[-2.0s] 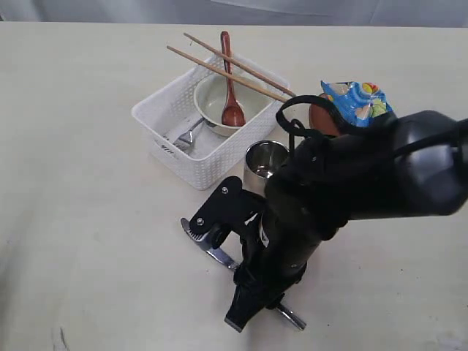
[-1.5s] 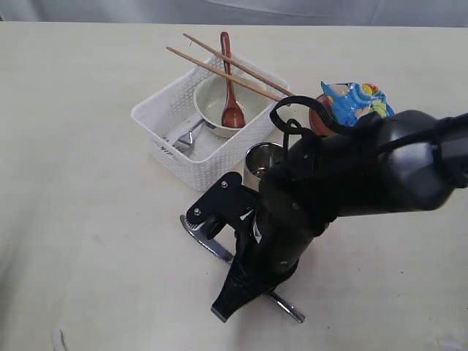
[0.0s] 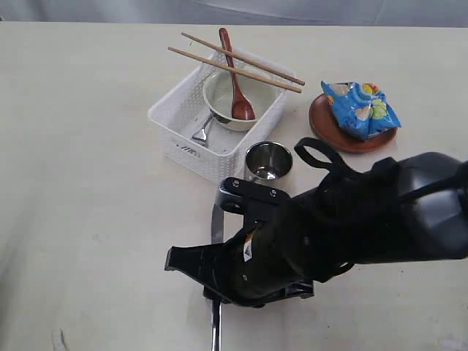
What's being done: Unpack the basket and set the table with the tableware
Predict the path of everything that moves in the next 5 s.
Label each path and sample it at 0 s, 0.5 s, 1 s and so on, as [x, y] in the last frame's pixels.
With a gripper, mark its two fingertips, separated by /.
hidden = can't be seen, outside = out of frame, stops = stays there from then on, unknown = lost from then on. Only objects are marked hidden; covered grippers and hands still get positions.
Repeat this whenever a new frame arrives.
white plastic basket: [219, 117] [219, 117] [219, 117] [219, 117] [215, 111] [187, 120] [151, 142] [143, 147] stops
white ceramic bowl: [240, 99] [240, 99] [240, 99] [240, 99] [236, 93] [208, 100] [176, 121] [169, 125] stops
red-brown wooden spoon: [236, 83] [236, 83] [236, 83] [236, 83] [233, 78] [205, 85] [176, 108] [168, 112] stops
silver fork: [209, 121] [209, 121] [209, 121] [209, 121] [205, 116] [178, 125] [141, 148] [133, 154] stops
wooden chopstick: [244, 59] [244, 59] [244, 59] [244, 59] [240, 54] [211, 59] [181, 81] [171, 86] [167, 88] stops
wooden chopstick: [235, 70] [235, 70] [235, 70] [235, 70] [232, 65] [203, 71] [173, 91] [164, 95] [162, 97] stops
robot's right gripper: [209, 287]/[224, 290] [173, 261]/[205, 262] [181, 135]/[220, 120] [182, 158]/[210, 135] [184, 142]/[186, 140] [150, 151]/[152, 149] [107, 179]/[109, 178] [89, 191]/[103, 182] [54, 144]/[88, 123] [149, 88]/[182, 69] [159, 116]/[183, 94]

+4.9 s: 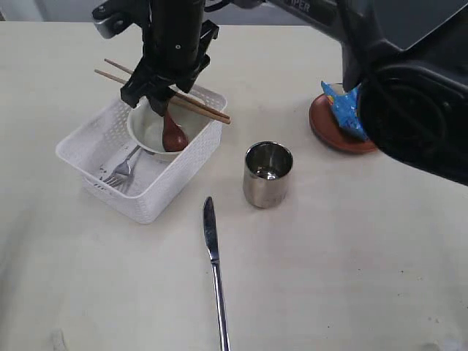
white plastic basket: [142, 148] [142, 148] [142, 148] [142, 148] [142, 148] [142, 148] [142, 148] [142, 148] [143, 147] [150, 136] [152, 131]
white ceramic bowl: [168, 127] [168, 127] [168, 127] [168, 127] [168, 127] [168, 127] [168, 127] [168, 127] [171, 126] [173, 113] [170, 98]
red-brown wooden spoon: [165, 112] [165, 112] [165, 112] [165, 112] [165, 112] [165, 112] [165, 112] [165, 112] [169, 111] [171, 97] [172, 84]
silver fork: [132, 155] [132, 155] [132, 155] [132, 155] [132, 155] [132, 155] [132, 155] [132, 155] [133, 155] [141, 144] [145, 139]
wooden chopstick: [167, 88] [155, 98] [123, 130] [109, 144] [110, 145] [110, 145] [110, 145] [110, 145] [111, 144] [118, 133] [121, 128]
wooden chopstick: [162, 97] [154, 102] [122, 134] [109, 149] [109, 149] [109, 149] [109, 149] [109, 149] [110, 148] [118, 137] [120, 133]
robot's right gripper: [155, 113]/[180, 91] [166, 115]/[172, 108] [101, 145]/[109, 137] [115, 164]/[124, 156] [98, 135]/[126, 108] [123, 118]/[158, 108] [116, 132]/[149, 120] [124, 136]/[154, 122] [124, 153]/[153, 138] [143, 140]/[148, 136] [138, 123]/[141, 121]

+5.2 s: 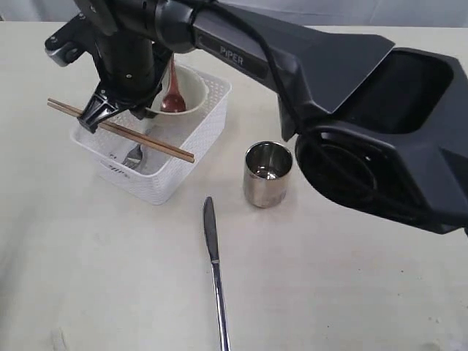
white ceramic bowl: [168, 92] [181, 69] [219, 66] [304, 82] [397, 154] [390, 217] [381, 240] [376, 242] stops
red-brown wooden spoon: [173, 79] [192, 54] [234, 49] [315, 66] [408, 138] [400, 204] [389, 228] [381, 231] stops
robot's right gripper: [138, 115]/[140, 112] [126, 80]/[129, 77] [178, 77]/[181, 75] [263, 92]/[266, 90] [347, 167]/[350, 164] [354, 239]/[358, 237] [337, 261]/[342, 257] [320, 277]/[352, 259] [284, 184]/[320, 168] [188, 117]/[219, 99] [146, 140]/[172, 120]

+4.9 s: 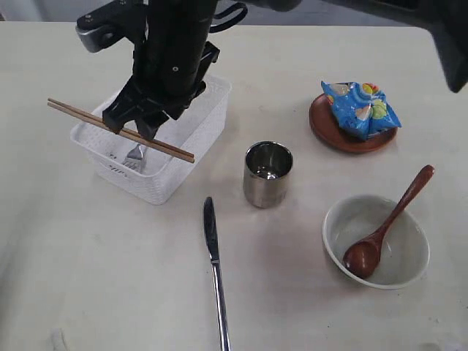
wooden chopstick: [121, 128] [121, 128] [127, 120] [186, 98] [245, 76] [317, 117] [367, 218] [388, 236] [389, 249] [393, 246] [397, 249]
robot's right gripper: [144, 136]/[171, 116] [149, 135]/[174, 114] [149, 140]/[174, 119] [170, 137]/[172, 134] [203, 97]/[206, 95] [334, 161]/[338, 160] [370, 277]/[375, 277] [398, 271]/[403, 271] [387, 286]/[392, 286] [391, 287]/[399, 287] [381, 266]/[418, 267]

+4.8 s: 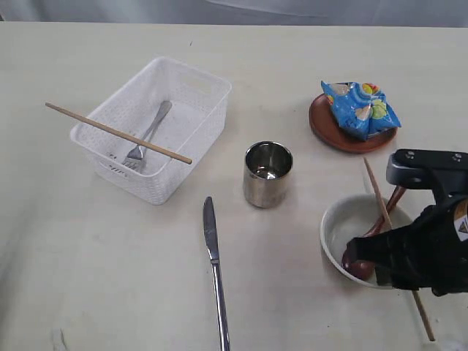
wooden chopstick: [119, 133] [119, 133] [119, 133] [119, 133] [118, 133] [126, 124] [176, 84] [293, 128] [362, 211] [373, 235] [379, 249]
robot's right gripper: [380, 279]/[417, 281] [382, 255]/[419, 255] [312, 145]/[347, 142] [164, 138]/[194, 119] [133, 142]/[157, 122] [148, 149]/[157, 139] [166, 101]/[170, 98] [297, 137]/[302, 136] [355, 237]/[361, 238] [370, 270]/[376, 270] [373, 276]/[379, 277]

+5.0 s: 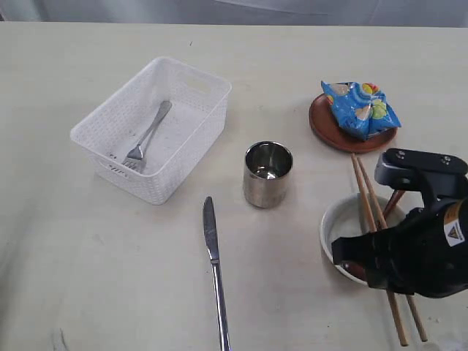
white ceramic bowl: [373, 242] [375, 246] [377, 257] stops
red-brown wooden spoon: [376, 229] [380, 229] [377, 243] stops
wooden chopstick: [392, 249] [393, 252] [393, 264] stops
wooden chopstick: [379, 249] [382, 257] [371, 238] [366, 252] [363, 260] [363, 260] [363, 260] [363, 260] [363, 260] [364, 260] [367, 260]
robot's right gripper: [373, 276]/[379, 277] [382, 284]/[388, 284] [368, 265]/[374, 265] [365, 284]/[391, 283] [353, 260]/[389, 257] [360, 256]/[418, 246] [348, 261]/[401, 249] [350, 255]/[401, 242] [348, 254]/[398, 241] [355, 260]/[392, 250] [360, 264]/[397, 255]

